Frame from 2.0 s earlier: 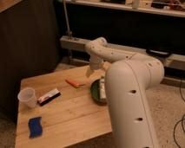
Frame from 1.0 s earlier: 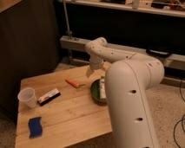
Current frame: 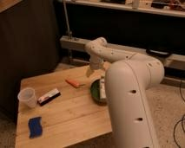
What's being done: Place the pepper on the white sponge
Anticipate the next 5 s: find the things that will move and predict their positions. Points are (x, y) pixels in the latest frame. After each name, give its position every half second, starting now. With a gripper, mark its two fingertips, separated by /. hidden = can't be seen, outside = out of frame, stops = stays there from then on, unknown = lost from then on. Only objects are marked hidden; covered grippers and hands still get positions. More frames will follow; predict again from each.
robot's right gripper: (88, 76)/(103, 71) (88, 76)/(103, 71) (85, 72)/(100, 68) (81, 73)/(94, 67) (77, 75)/(89, 67) (71, 79)/(82, 69) (68, 86)/(77, 75) (67, 87)/(77, 76) (68, 88)/(78, 77) (71, 87)/(77, 81) (73, 88)/(78, 83)

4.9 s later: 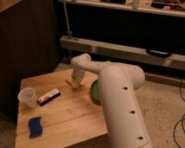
orange pepper: (73, 84) (76, 81) (70, 80) (65, 78) (59, 80) (54, 83) (36, 98) (20, 116) (20, 124) (25, 125) (28, 127)
robot's right gripper: (72, 88)/(77, 82) (74, 82)/(80, 77) (74, 74)/(80, 69) (67, 80)/(69, 77) (65, 81)/(66, 79) (58, 85)/(60, 82) (42, 99)/(43, 95) (24, 116)/(24, 112) (26, 124)/(25, 120) (31, 122)/(31, 118) (32, 126)/(32, 122)

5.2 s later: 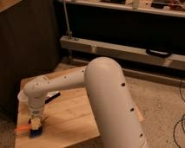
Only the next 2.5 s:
robot's right gripper: (33, 125)/(33, 122) (35, 125)/(35, 122) (35, 127)/(36, 121) (35, 133)/(37, 116) (34, 133)/(37, 116) (36, 131)/(40, 113)

